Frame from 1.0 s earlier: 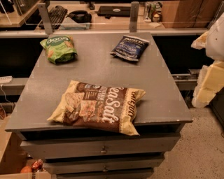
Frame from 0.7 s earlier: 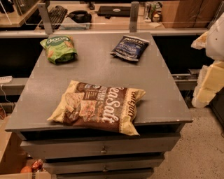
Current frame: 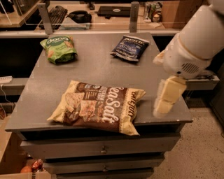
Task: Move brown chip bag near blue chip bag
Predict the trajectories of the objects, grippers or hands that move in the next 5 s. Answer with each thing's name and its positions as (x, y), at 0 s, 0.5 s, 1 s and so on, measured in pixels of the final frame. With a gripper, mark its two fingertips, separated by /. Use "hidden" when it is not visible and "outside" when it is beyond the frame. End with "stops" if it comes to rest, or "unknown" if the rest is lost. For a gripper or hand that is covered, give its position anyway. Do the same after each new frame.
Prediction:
brown chip bag: (99, 107) (99, 107) (99, 107) (98, 107) (97, 110) (98, 105) (98, 100) (103, 95) (115, 87) (135, 72) (150, 59)
robot gripper: (159, 114)/(155, 61) (131, 121)/(130, 69) (109, 128)/(110, 79) (103, 127)/(105, 87) (100, 119)/(102, 94) (100, 109)/(102, 91) (100, 99)/(103, 88) (105, 90)/(108, 83) (119, 83)/(123, 76) (138, 68)/(143, 62) (152, 55)/(156, 50)

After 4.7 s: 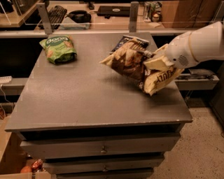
brown chip bag: (141, 66) (154, 55) (166, 43) (164, 40) (157, 40) (147, 39) (136, 37) (132, 37) (131, 38) stops
blue chip bag: (130, 48) (130, 48) (130, 48) (130, 48) (128, 48) (123, 48) (113, 47) (109, 47) (107, 48) stops
robot gripper: (145, 64)/(149, 58) (156, 51)/(160, 46) (167, 39)/(170, 35) (165, 37)/(168, 33) (158, 37)/(160, 33) (146, 36)/(148, 33) (135, 34)/(138, 31) (132, 34)/(134, 31) (126, 37)/(132, 29) (122, 41)/(131, 28) (122, 43)/(130, 28)

